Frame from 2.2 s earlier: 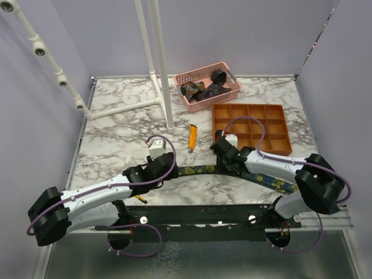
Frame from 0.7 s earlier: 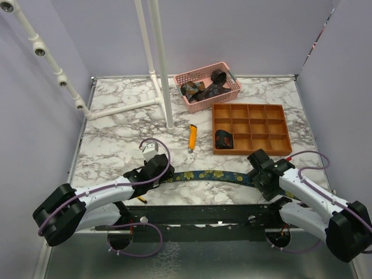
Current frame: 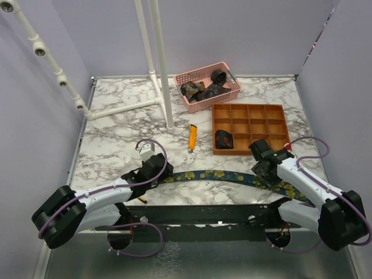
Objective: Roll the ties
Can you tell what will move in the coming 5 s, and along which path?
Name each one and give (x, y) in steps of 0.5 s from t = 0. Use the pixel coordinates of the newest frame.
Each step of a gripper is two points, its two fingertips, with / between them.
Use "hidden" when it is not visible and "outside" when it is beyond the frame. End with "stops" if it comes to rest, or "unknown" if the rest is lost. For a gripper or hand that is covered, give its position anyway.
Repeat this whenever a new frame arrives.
blue tie with yellow flowers: (245, 179) (241, 178) (241, 178) (242, 179) (241, 179) (241, 179) (240, 178) (239, 178) (239, 181) (239, 183) (239, 185)
robot's left gripper: (164, 169)/(172, 166) (157, 164)/(168, 161) (160, 172)/(161, 172) (163, 179)/(163, 179) (158, 170)/(158, 170) (154, 172)/(160, 168) (143, 151)/(154, 143) (132, 153)/(144, 144) (132, 157)/(144, 149) (135, 161)/(147, 152) (144, 170)/(156, 163)
robot's right gripper: (259, 173)/(270, 184) (234, 166)/(247, 170) (229, 171)/(240, 174) (231, 175)/(239, 177) (233, 174)/(240, 177) (230, 171)/(241, 174) (186, 157)/(198, 155) (161, 158)/(170, 153) (168, 188)/(174, 179) (179, 186)/(188, 175) (206, 192)/(216, 187)

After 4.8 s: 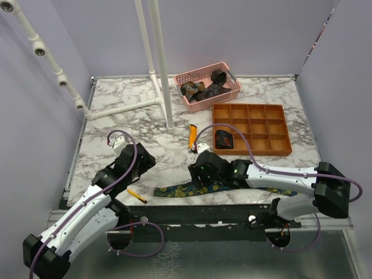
blue tie with yellow flowers: (239, 185) (239, 184) (239, 183) (239, 183) (238, 182) (238, 182) (238, 182) (238, 184) (242, 181) (248, 177) (254, 174)
robot's left gripper: (141, 166)/(153, 158) (145, 169)/(157, 162) (146, 169)/(157, 162) (146, 169)/(158, 161) (164, 174)/(164, 174) (163, 184)/(163, 184) (154, 188)/(154, 188) (152, 185)/(152, 185) (152, 184)/(152, 184) (158, 182)/(158, 182) (168, 175)/(168, 175)
robot's right gripper: (193, 183)/(203, 176) (211, 189)/(212, 188) (208, 180)/(208, 180) (205, 180)/(209, 178) (202, 175)/(213, 172) (195, 176)/(203, 175) (194, 178)/(202, 176) (197, 180)/(205, 179) (231, 176)/(242, 183) (242, 169)/(252, 177) (253, 166)/(263, 172)

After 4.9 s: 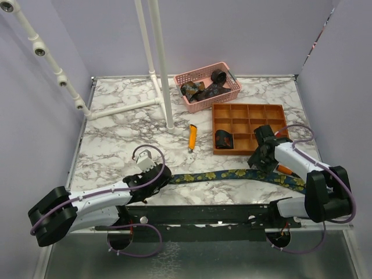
blue tie with yellow flowers: (253, 174) (257, 175) (262, 176) (262, 176) (262, 177) (262, 177) (262, 178) (262, 177) stops
robot's left gripper: (166, 177)/(166, 177) (163, 174)/(169, 172) (155, 177)/(160, 173) (155, 183)/(161, 180) (159, 178)/(166, 175) (163, 181)/(169, 179) (166, 181)/(170, 179) (163, 180)/(170, 176) stops
robot's right gripper: (252, 167)/(262, 174) (221, 154)/(229, 156) (187, 169)/(187, 169) (186, 173)/(186, 173) (186, 177)/(186, 177) (185, 178)/(185, 178) (184, 178)/(184, 178) (184, 179)/(184, 179) (189, 180)/(189, 180) (179, 175)/(180, 175) (174, 190)/(174, 190)

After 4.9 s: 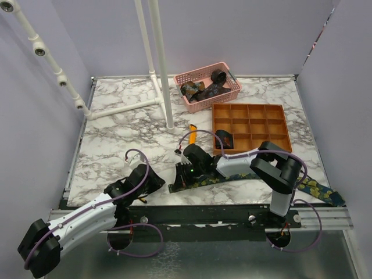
blue tie with yellow flowers: (263, 175) (263, 174) (263, 175) (262, 176) (261, 176) (259, 177) (257, 178) (249, 177) (246, 176) stops
robot's left gripper: (161, 182)/(164, 181) (160, 182)/(168, 178) (165, 185)/(172, 182) (170, 187)/(176, 185) (168, 188)/(175, 185) (168, 187)/(169, 187) (168, 178)/(168, 178) (167, 172)/(167, 172) (166, 173)/(166, 173) (163, 172)/(163, 172) (163, 171)/(163, 171)
robot's right gripper: (174, 190)/(174, 190) (175, 181)/(175, 181) (190, 185)/(190, 185) (189, 184)/(189, 184) (187, 184)/(187, 184) (187, 184)/(187, 184) (182, 181)/(182, 181) (164, 176)/(164, 176) (162, 177)/(163, 177) (173, 174)/(175, 174) (166, 174)/(166, 174)

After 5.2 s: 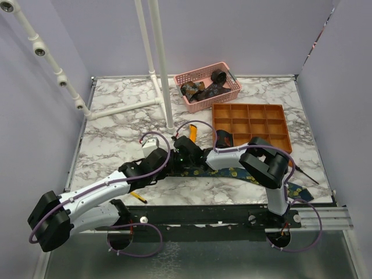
robot's left gripper: (164, 171)/(164, 171) (165, 173)/(165, 173) (168, 170)/(168, 170) (164, 170)/(177, 169) (156, 161)/(172, 157) (143, 160)/(158, 155) (143, 163)/(158, 157) (146, 165)/(161, 160) (153, 165)/(165, 162) (157, 166)/(164, 165) (159, 168)/(166, 168)
robot's right gripper: (164, 173)/(164, 173) (171, 173)/(173, 173) (188, 176)/(191, 176) (190, 176)/(194, 176) (171, 169)/(178, 168) (160, 168)/(169, 167) (167, 169)/(171, 169) (172, 167)/(174, 167) stops

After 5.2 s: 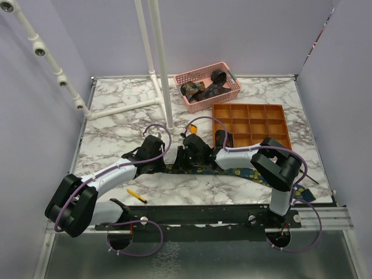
blue tie with yellow flowers: (241, 173) (240, 173) (236, 172) (233, 172) stops
robot's left gripper: (163, 167)/(165, 167) (162, 164)/(163, 164) (156, 164)/(156, 164) (150, 163)/(150, 163) stops
robot's right gripper: (173, 169)/(175, 168) (173, 169)/(174, 169) (162, 168)/(163, 168) (174, 168)/(179, 167) (187, 164)/(193, 163) (194, 171)/(200, 168) (201, 170)/(201, 170) (204, 160)/(204, 160) (203, 165)/(210, 162) (230, 161)/(248, 168) (249, 177)/(260, 195)

